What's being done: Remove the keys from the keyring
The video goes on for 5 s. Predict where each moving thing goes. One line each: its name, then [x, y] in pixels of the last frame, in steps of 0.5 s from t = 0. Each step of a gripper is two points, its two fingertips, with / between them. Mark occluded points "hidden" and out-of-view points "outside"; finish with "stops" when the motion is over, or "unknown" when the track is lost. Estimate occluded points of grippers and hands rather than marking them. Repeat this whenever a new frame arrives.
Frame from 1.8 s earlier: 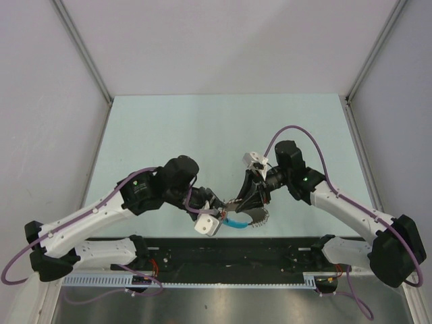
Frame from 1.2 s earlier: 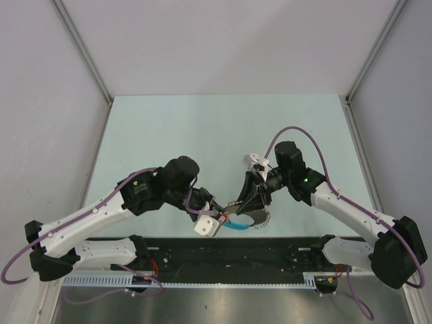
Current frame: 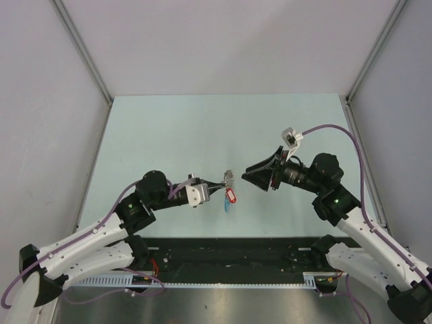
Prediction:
large metal keyring with blue handle: [228, 190] [221, 199] [219, 207] [215, 205] [212, 202] [209, 199] [216, 194] [220, 196] [221, 200] [222, 203] [224, 203]
key with red tag: [231, 195] [230, 198] [229, 198] [228, 196] [225, 195] [223, 193] [223, 191] [227, 188] [229, 191] [228, 196] [231, 195]
robot's right gripper: [242, 175]/[246, 170] [231, 190]/[233, 183] [229, 195]/[229, 187] [229, 194]/[229, 187] [227, 194]/[228, 186] [226, 190]/[227, 185] [225, 189]/[227, 182] [232, 186]/[235, 176] [229, 190]/[232, 181] [234, 199]/[234, 189] [233, 205]/[233, 193]

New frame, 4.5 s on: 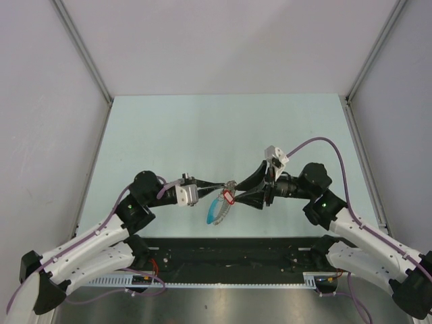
large metal keyring with blue handle: [221, 203] [224, 203] [224, 202] [226, 201] [222, 202] [223, 199] [228, 195] [228, 196] [227, 198] [228, 198] [224, 199]
key with red tag: [228, 196] [231, 195] [232, 195] [232, 196] [229, 193] [233, 190] [235, 188] [229, 190] [222, 192] [223, 191] [221, 188]
robot's right gripper: [234, 198]/[234, 188] [233, 205]/[233, 194] [229, 201]/[230, 189] [230, 202]/[231, 190] [227, 198]/[227, 194] [233, 191]/[233, 191] [234, 189]/[234, 189] [234, 189]/[234, 189] [236, 186]/[236, 186] stops

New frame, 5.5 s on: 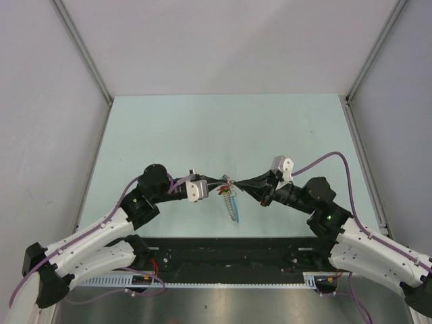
large metal keyring with blue handle: [230, 199] [226, 199] [225, 199] [225, 200] [225, 200] [232, 201] [228, 203] stops
key with red tag: [223, 190] [221, 188] [220, 189] [219, 190] [219, 192] [222, 193] [222, 197] [221, 200] [222, 204] [225, 201] [235, 198]
robot's left gripper: [227, 181]/[227, 181] [227, 182]/[227, 182] [227, 182]/[227, 182] [227, 182]/[227, 182] [225, 179]/[226, 184] [222, 177]/[224, 189] [227, 183]/[227, 190] [228, 189]/[228, 193] stops
robot's right gripper: [237, 183]/[237, 183] [232, 186]/[233, 184] [228, 188]/[230, 183] [225, 184]/[225, 184] [226, 185]/[226, 185] [231, 186]/[231, 186] [230, 189]/[230, 189] [229, 194]/[229, 194] [228, 195]/[228, 195] [227, 195]/[228, 194] [233, 201]/[235, 191]

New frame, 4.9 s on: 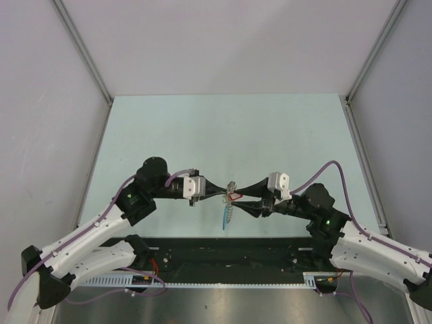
large metal keyring with blue handle: [229, 205] [225, 207] [222, 209] [225, 209] [222, 207] [221, 204] [222, 200] [221, 199] [220, 197] stops
key with red tag: [236, 197] [232, 202] [228, 206] [230, 206] [227, 204] [223, 201] [223, 198] [224, 196] [225, 194] [224, 193] [223, 191]
robot's left gripper: [227, 191]/[227, 191] [225, 192]/[225, 192] [224, 194]/[224, 194] [224, 195]/[224, 195] [224, 195]/[224, 195] [223, 190]/[223, 190] [222, 185]/[222, 185] [222, 183]/[222, 183] [223, 181]/[223, 181] stops
robot's right gripper: [232, 201]/[234, 191] [238, 205]/[240, 195] [232, 206]/[233, 197] [228, 202]/[229, 194] [225, 202]/[226, 198] [228, 196]/[228, 196] [228, 193]/[228, 193] [226, 193]/[226, 193] [227, 192]/[227, 192] stops

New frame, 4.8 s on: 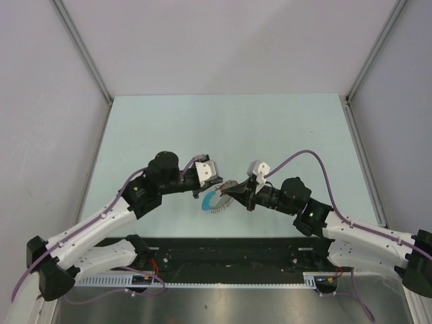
large metal keyring with blue handle: [220, 196] [220, 194] [219, 196] [218, 207] [226, 201] [233, 197] [237, 197] [235, 192] stops
robot's left gripper: [222, 179]/[222, 179] [223, 178]/[223, 178] [223, 179]/[223, 179] [227, 175]/[227, 175] [211, 164]/[215, 171] [223, 177]/[225, 187] [230, 181]/[232, 189] [229, 178]/[232, 186] [230, 175]/[234, 183] [234, 175]/[236, 180] [236, 179]/[236, 179]
robot's right gripper: [225, 190]/[225, 190] [225, 188]/[225, 188] [224, 188]/[224, 188] [222, 191]/[222, 191] [226, 188]/[226, 188] [232, 182]/[232, 182] [234, 179]/[234, 179] [236, 177]/[236, 177] stops

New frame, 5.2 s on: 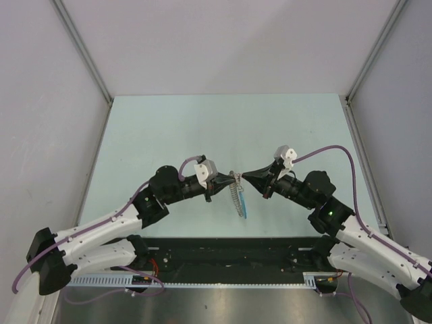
large metal keyring with blue handle: [238, 194] [234, 192] [230, 207] [229, 218] [232, 220] [229, 221] [230, 218] [227, 207] stops
key with red tag: hidden hidden [234, 198] [234, 210] [234, 214] [231, 216] [232, 214] [228, 204] [227, 199] hidden [232, 200]
robot's left gripper: [235, 179]/[235, 179] [233, 180]/[233, 180] [231, 191]/[231, 191] [231, 210]/[231, 210] [231, 210]/[231, 210] [231, 209]/[231, 209] [231, 205]/[231, 205] [228, 195]/[228, 195] [227, 192]/[227, 192] stops
robot's right gripper: [243, 174]/[243, 174] [243, 177]/[243, 177] [241, 196]/[243, 186] [236, 214]/[235, 202] [236, 212]/[236, 205] [233, 215]/[233, 210] [233, 208]/[233, 208] [232, 203]/[232, 203] [227, 200]/[227, 200] [222, 197]/[222, 197] [237, 197]/[239, 189]

